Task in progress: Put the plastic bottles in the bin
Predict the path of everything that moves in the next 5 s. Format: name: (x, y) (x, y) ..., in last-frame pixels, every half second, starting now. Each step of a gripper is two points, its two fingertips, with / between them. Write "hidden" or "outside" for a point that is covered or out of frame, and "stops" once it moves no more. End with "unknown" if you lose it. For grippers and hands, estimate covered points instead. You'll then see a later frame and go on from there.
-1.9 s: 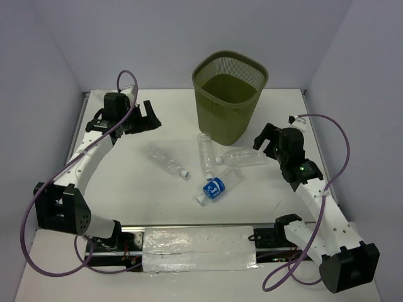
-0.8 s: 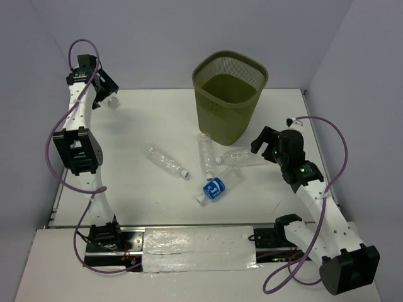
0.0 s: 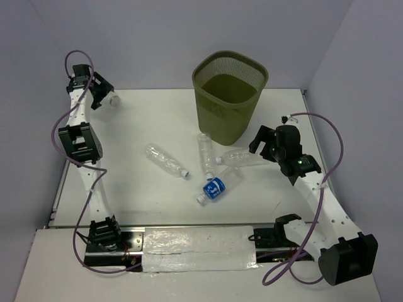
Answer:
clear plastic bottle: (106, 98) (106, 98) (103, 96) (139, 57) (197, 56) hidden hidden hidden hidden hidden hidden
clear plastic bottle: (243, 157) (243, 157) (243, 157) (243, 157) (243, 157) (243, 157) (243, 157) (243, 157) (243, 157) (249, 155) (271, 135)
plastic bottle with blue label: (220, 185) (220, 185) (220, 185) (220, 185) (220, 185) (220, 185) (220, 185) (220, 185) (220, 185) (222, 189) (224, 194)
robot's left gripper: (100, 104)/(112, 91) (101, 105)/(111, 91) (104, 105)/(112, 94) (117, 70)/(132, 62) (191, 65)/(206, 65) (221, 80)/(236, 77) (191, 56)/(211, 53) (151, 88)/(173, 83) (132, 93)/(156, 88) (127, 97)/(152, 93) (121, 103)/(145, 96)
robot's right gripper: (251, 145)/(271, 152) (250, 146)/(270, 153) (248, 145)/(268, 153) (249, 144)/(269, 152) (258, 149)/(278, 157) (260, 153)/(280, 162) (257, 164)/(274, 178) (248, 156)/(258, 174) (248, 149)/(256, 167) (250, 149)/(254, 160) (285, 122)/(291, 133)

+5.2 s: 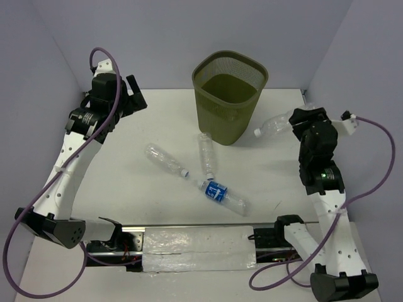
clear plastic bottle: (284, 121) (275, 65) (223, 90) hidden hidden hidden hidden hidden hidden hidden hidden
plastic bottle with blue label: (224, 196) (226, 196) (226, 196) (227, 195) (227, 195) (226, 195) (223, 196) (213, 170) (216, 93) (234, 59) (231, 80)
robot's left gripper: (119, 106)/(142, 98) (115, 110)/(137, 101) (115, 114)/(137, 105) (115, 115)/(137, 106) (119, 118)/(140, 108) (121, 122)/(142, 112) (122, 124)/(142, 114) (120, 126)/(141, 116) (125, 134)/(145, 124) (134, 147)/(153, 137) (145, 156)/(162, 145)
robot's right gripper: (298, 109)/(306, 120) (285, 47)/(296, 58) (241, 42)/(264, 53) (251, 114)/(276, 116) (235, 173)/(257, 170) (225, 195)/(245, 189) (217, 204)/(235, 195) (208, 203)/(220, 193) (213, 100)/(233, 95) (220, 73)/(245, 71) (225, 65)/(252, 66)

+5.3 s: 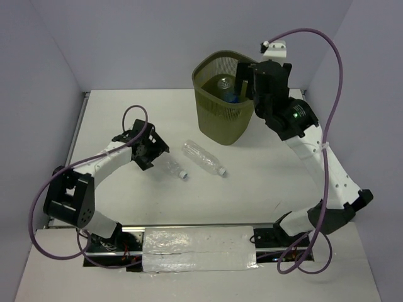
clear plastic bottle: (167, 161) (163, 121) (175, 68) (213, 55) (234, 86) (237, 101) (237, 101) hidden (237, 101) stops
clear plastic bottle: (204, 158) (204, 158) (205, 158) (205, 157) (205, 157) (205, 157) (205, 157) (213, 128) (236, 77) (223, 93) (217, 101)
robot's left gripper: (153, 165)/(168, 151) (159, 156)/(168, 147) (154, 41)/(167, 32) (213, 57)/(226, 51) (212, 60)/(231, 54) (152, 48)/(175, 40) (154, 65)/(178, 59) (151, 65)/(175, 58) (133, 68)/(156, 59) (126, 72)/(149, 62) (128, 78)/(151, 68)
robot's right gripper: (241, 79)/(270, 81) (254, 114)/(281, 117) (286, 112)/(314, 122) (253, 156)/(278, 160) (229, 169)/(251, 165) (209, 163)/(228, 154) (200, 163)/(215, 156) (205, 153)/(218, 147) (232, 79)/(250, 79) (224, 72)/(248, 75) (241, 73)/(268, 78)

